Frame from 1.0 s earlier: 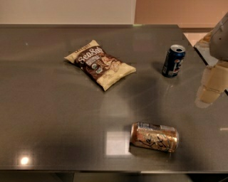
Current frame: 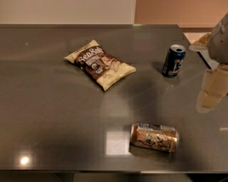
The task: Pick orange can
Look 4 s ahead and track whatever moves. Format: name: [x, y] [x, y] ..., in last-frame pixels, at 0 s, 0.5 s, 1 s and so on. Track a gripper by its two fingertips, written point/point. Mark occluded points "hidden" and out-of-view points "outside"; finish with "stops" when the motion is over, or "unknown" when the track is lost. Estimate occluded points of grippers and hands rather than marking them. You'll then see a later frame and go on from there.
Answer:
orange soda can: [155, 137] [155, 137] [155, 137] [155, 137] [155, 137] [154, 137] [154, 136] [155, 135] [157, 130]
robot gripper: [190, 48]/[202, 111] [180, 57]/[198, 124] [173, 71]/[191, 141] [164, 89]/[182, 161] [156, 100]/[174, 172] [155, 109]/[167, 164] [153, 117]/[161, 156] [152, 121]/[157, 149] [154, 116]/[159, 144]

